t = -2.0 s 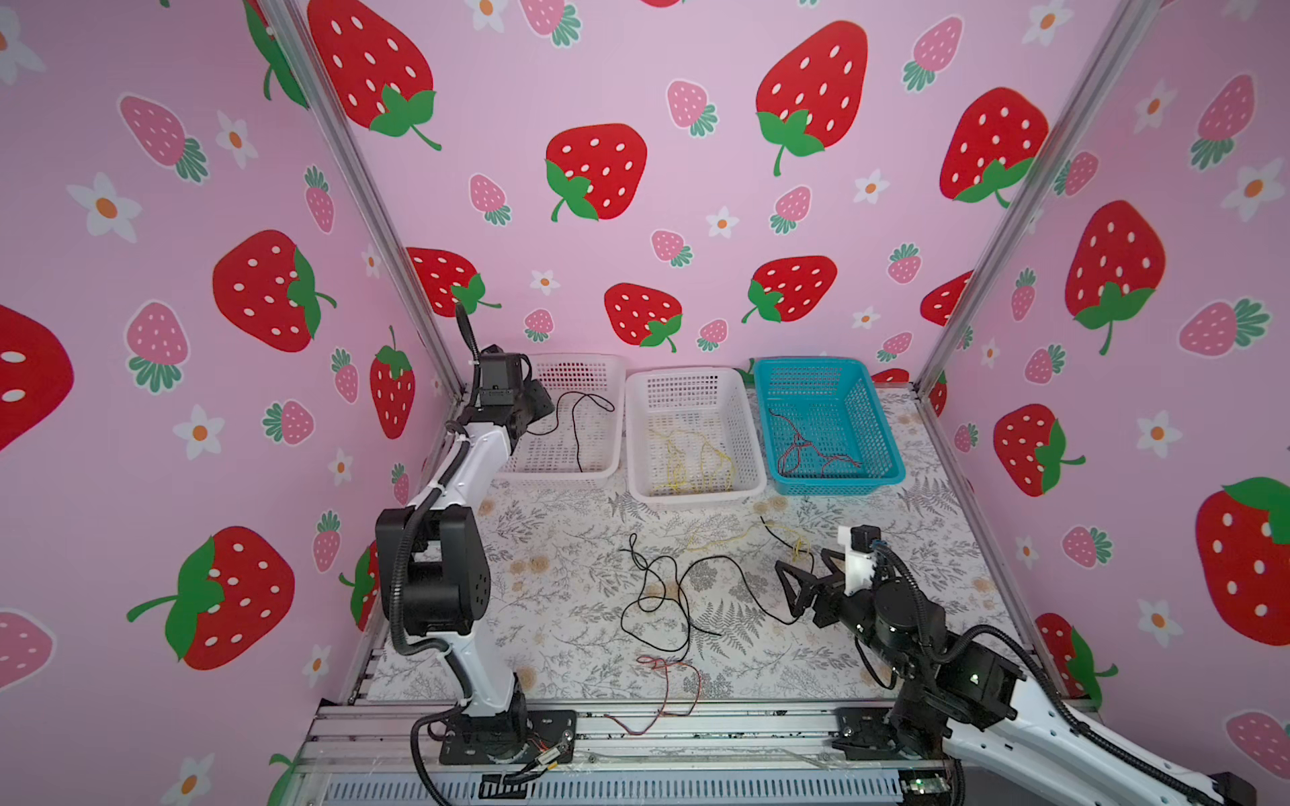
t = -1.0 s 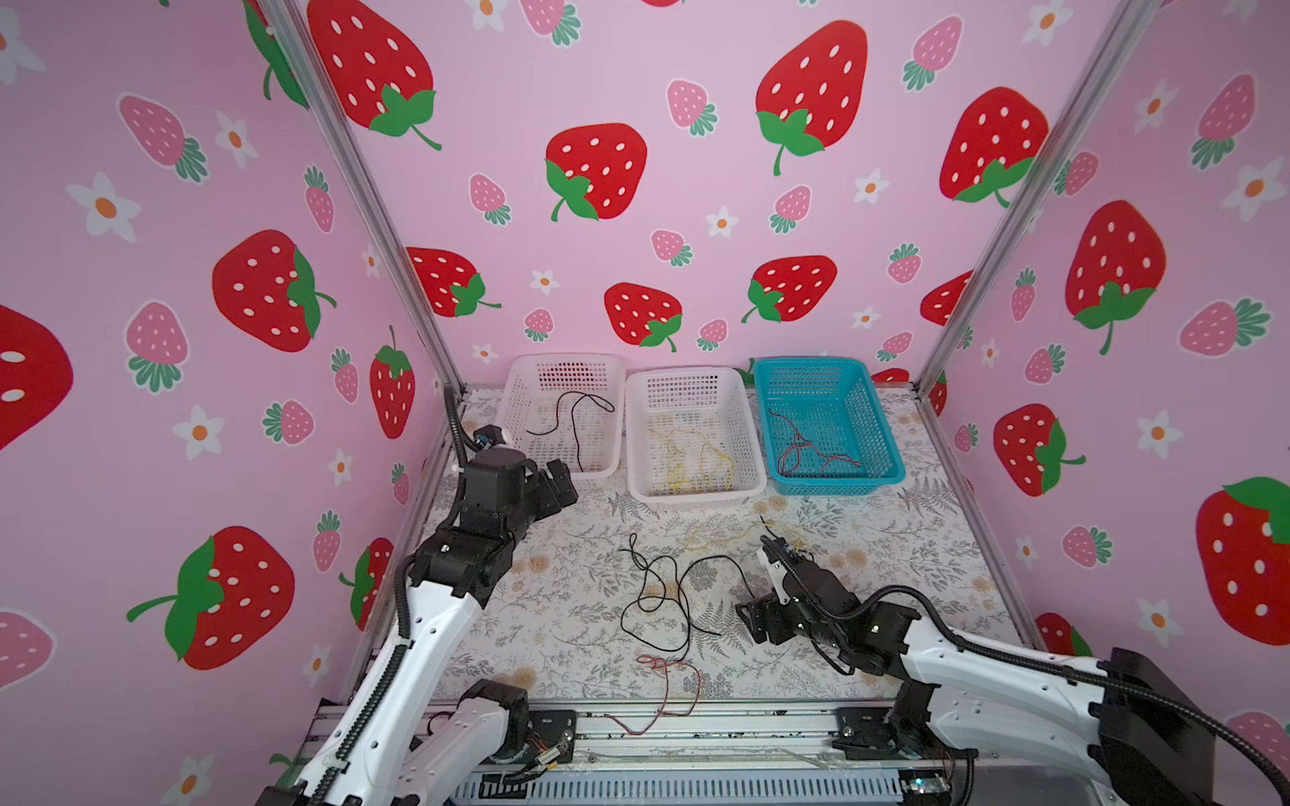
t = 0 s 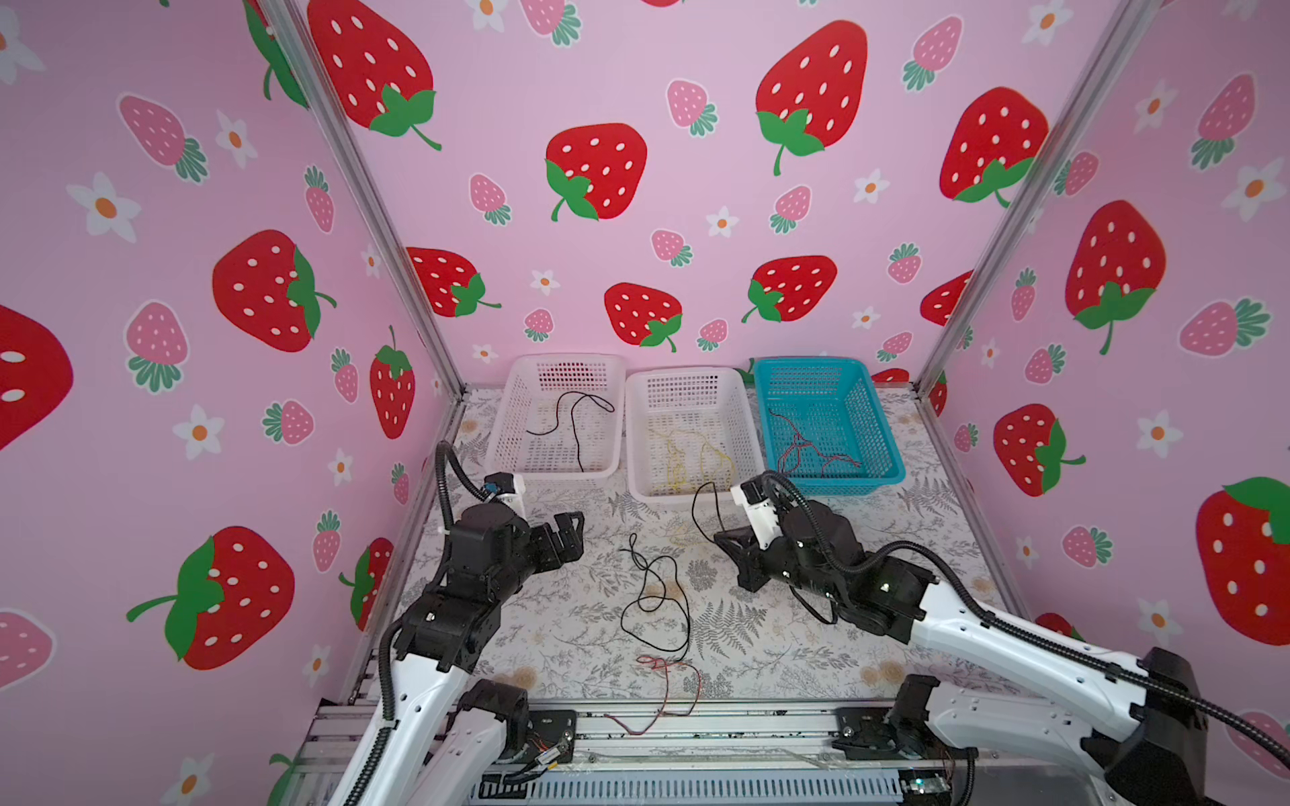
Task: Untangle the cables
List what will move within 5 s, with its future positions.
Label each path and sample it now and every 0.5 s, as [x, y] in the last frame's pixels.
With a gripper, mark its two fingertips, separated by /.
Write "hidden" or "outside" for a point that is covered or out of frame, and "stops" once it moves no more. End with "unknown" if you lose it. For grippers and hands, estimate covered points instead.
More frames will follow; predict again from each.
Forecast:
black cable: [732, 526] [681, 480] [671, 496] [653, 508] [651, 510] [662, 528] [616, 498] [579, 447] [559, 419] [554, 418] [564, 425]
robot's left gripper: [532, 529]/[581, 517] [575, 516]/[613, 528] [632, 526]/[654, 560] [669, 533]/[696, 569] [681, 546]/[682, 547] [669, 545]/[670, 546] [636, 491]/[637, 492] [584, 416]/[585, 416] [571, 377]/[572, 377] [567, 368]/[568, 368] [572, 386]/[573, 386]
robot's right gripper: [715, 540]/[716, 539] [685, 479]/[686, 478] [668, 490]/[668, 490] [649, 505]/[649, 505] [646, 506]/[646, 505] [659, 508]/[665, 504] [708, 515]/[745, 499] [782, 524]/[828, 513] [835, 535]/[885, 526] [817, 545]/[867, 530] [812, 548]/[862, 531]

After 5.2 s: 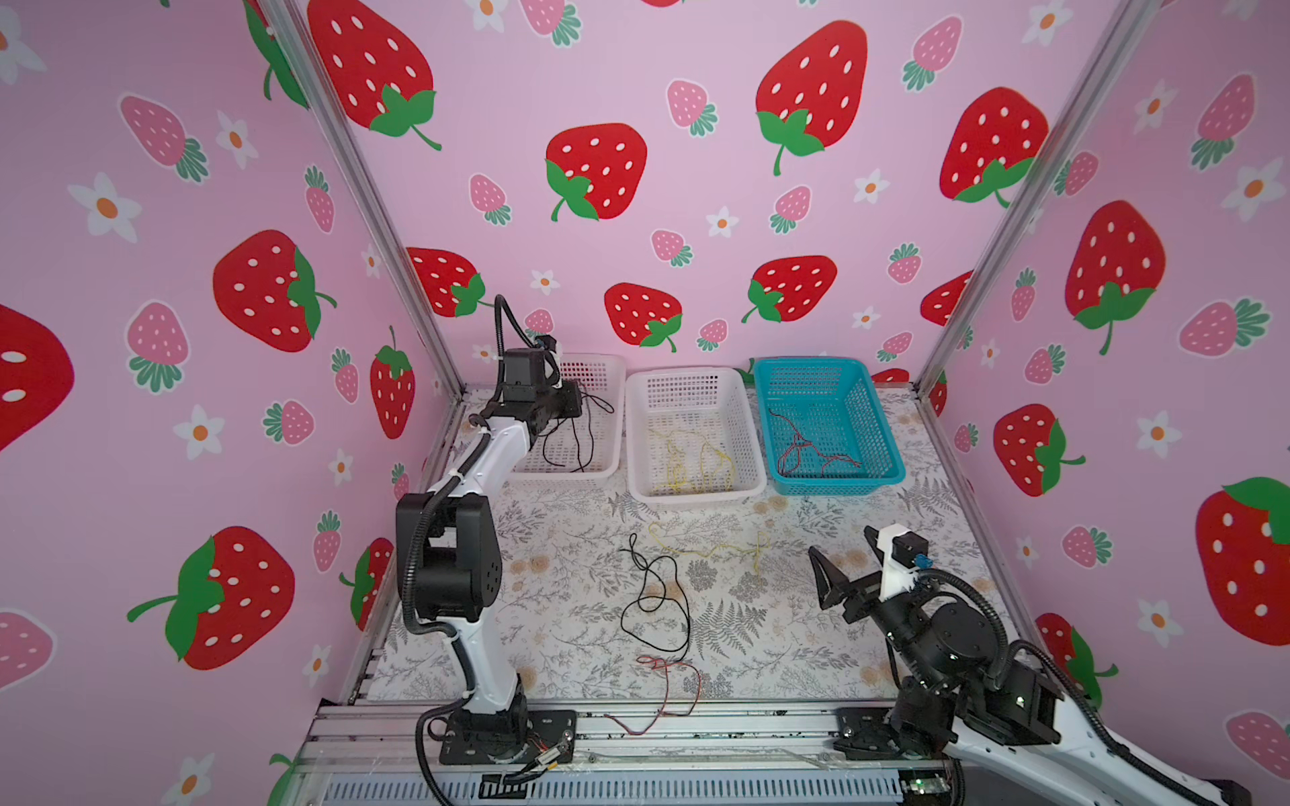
robot's left gripper: [571, 392]/[579, 391] [556, 381]/[577, 377] [540, 395]/[565, 384] [518, 466]/[560, 443] [533, 521]/[583, 509] [537, 534]/[591, 533] stops
robot's right gripper: [812, 548]/[862, 530] [808, 545]/[859, 530] [792, 549]/[844, 532] [780, 550]/[832, 537] [765, 550]/[816, 548] [764, 537]/[808, 549] [745, 535]/[783, 541] [745, 536]/[775, 538] [747, 537]/[762, 537] [749, 546]/[751, 546] [751, 544]/[752, 544]

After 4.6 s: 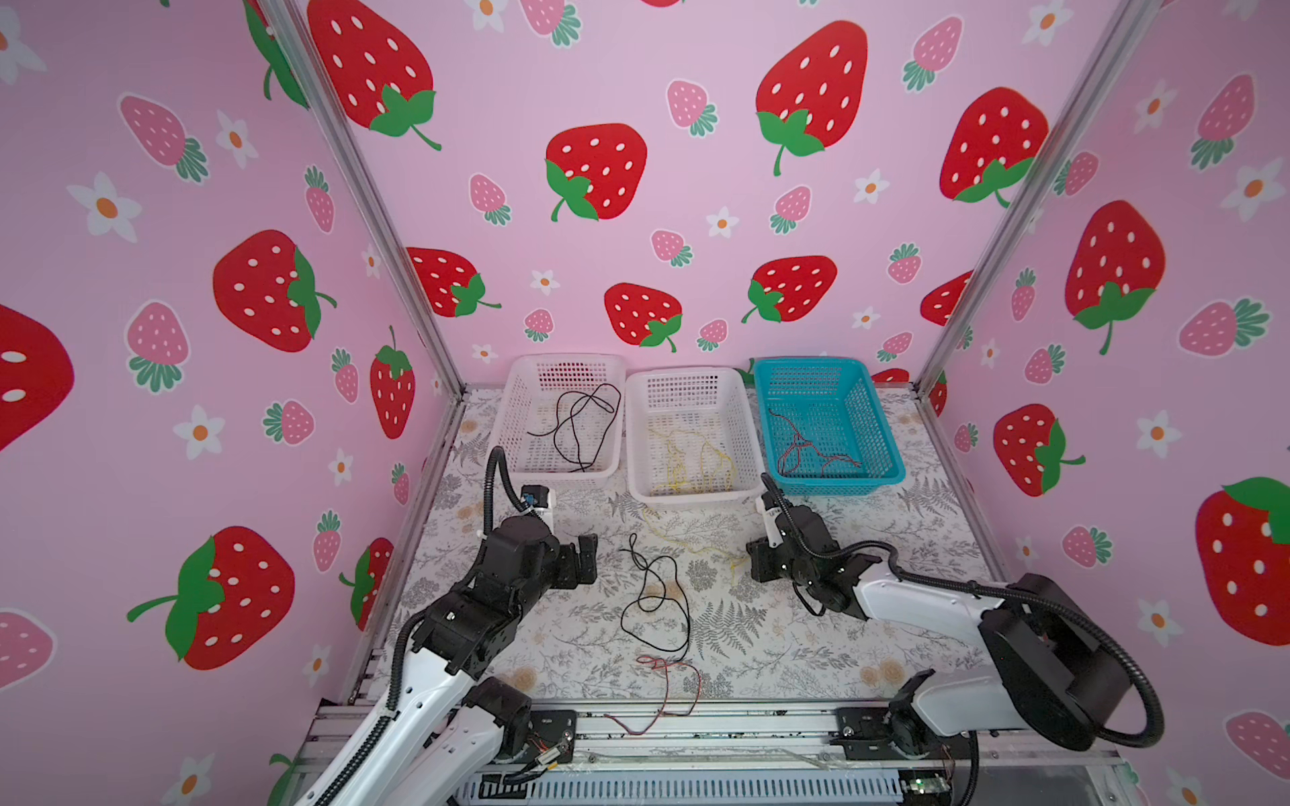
yellow cable: [707, 542] [716, 536] [708, 526] [702, 493] [699, 458] [696, 449] [691, 451] [691, 456] [693, 462] stops
robot's right gripper: [749, 546]/[749, 546] [752, 543]/[753, 543] [745, 540]/[746, 540] [749, 498]/[749, 498] [743, 465]/[744, 465] [734, 444]/[734, 444] [727, 448]/[727, 448] [725, 452]/[728, 452] [714, 452]/[733, 450] [705, 423]/[746, 416] [693, 514]/[731, 494]

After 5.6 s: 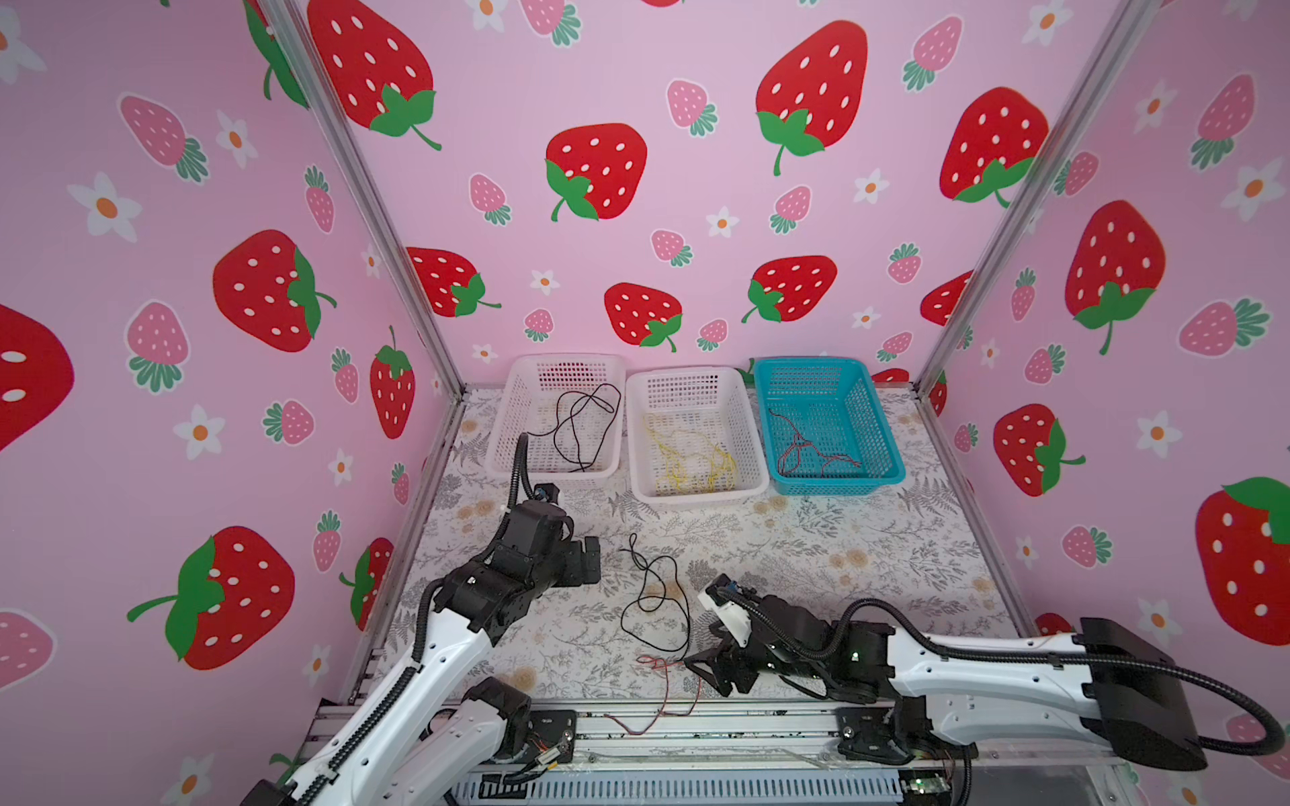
red cable: [659, 693] [659, 693] [673, 715] [705, 639] [738, 581] [785, 500] [817, 443] [837, 414] [843, 403] [836, 412] [828, 428]
robot's right gripper: [686, 661]/[710, 632] [684, 690]/[700, 671] [692, 675]/[693, 674] [721, 611]/[721, 611] [766, 583]/[767, 583] [824, 512]/[824, 512] [854, 451]/[855, 451] [880, 432]/[880, 432] [886, 411]/[886, 412] [878, 413]/[878, 414] [867, 429]/[868, 430]

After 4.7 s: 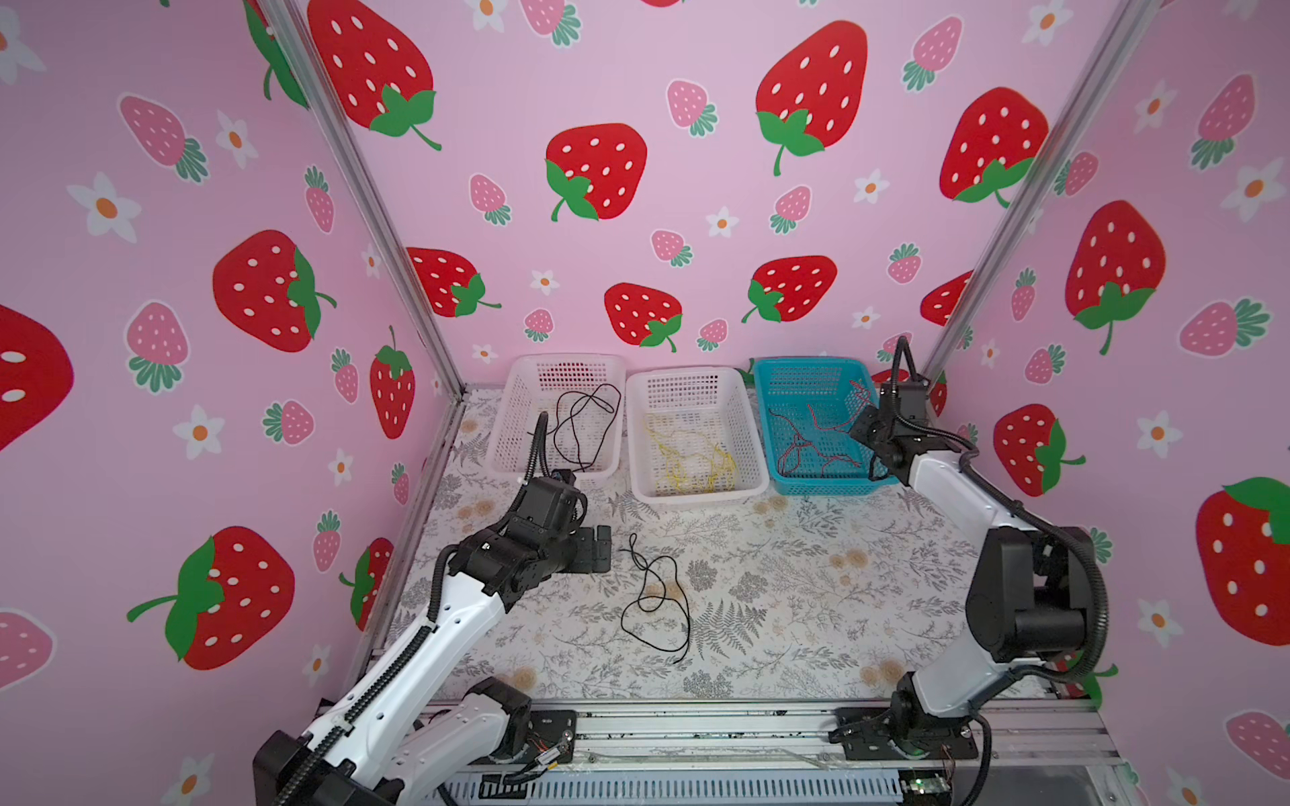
red cable: [832, 419] [824, 433] [818, 444] stops
robot's left gripper: [557, 543]/[610, 544] [557, 543]/[610, 544] [557, 543]/[610, 545] [554, 545]/[607, 546] [556, 548]/[608, 542] [596, 589]/[642, 582] [623, 596]/[654, 597] [633, 594]/[660, 596] [616, 599]/[650, 594] [618, 617]/[643, 610] [632, 607]/[633, 607]
robot's right gripper: [873, 423]/[874, 423] [862, 435]/[863, 435] [853, 440]/[857, 442] [846, 436]/[860, 445] [845, 402]/[884, 425] [828, 467]/[869, 480] [823, 513]/[865, 521] stops

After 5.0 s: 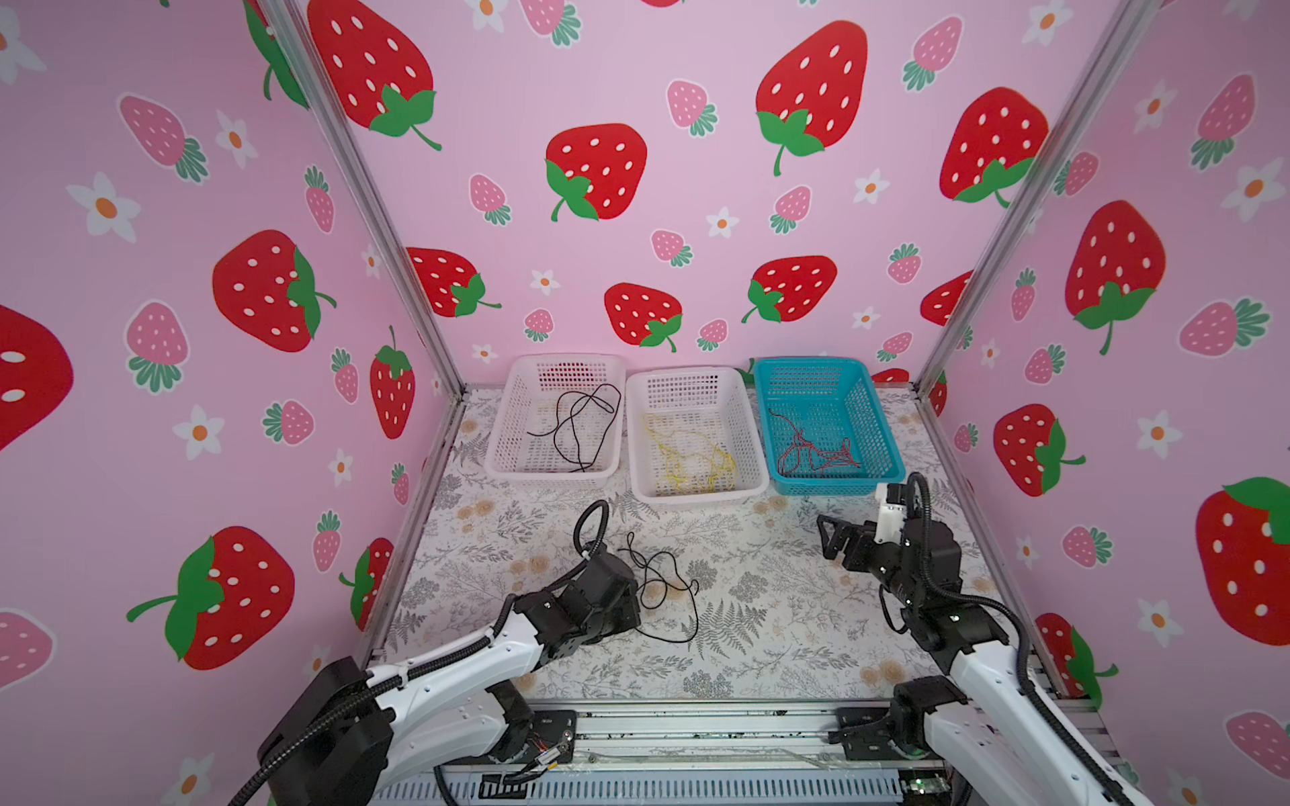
black cable: [661, 590] [669, 566] [663, 546] [656, 498] [645, 463] [607, 443] [572, 436] [568, 425] [568, 435] [566, 445] [566, 447]
robot's left gripper: [632, 607]/[633, 607] [643, 556]/[643, 556] [643, 514]/[644, 514] [626, 450]/[627, 450] [618, 405]/[619, 405] [561, 375]/[562, 375] [537, 360]/[539, 360] [533, 350]/[534, 350] [540, 375]/[545, 374] [540, 399]/[557, 395] [532, 445]/[560, 431]

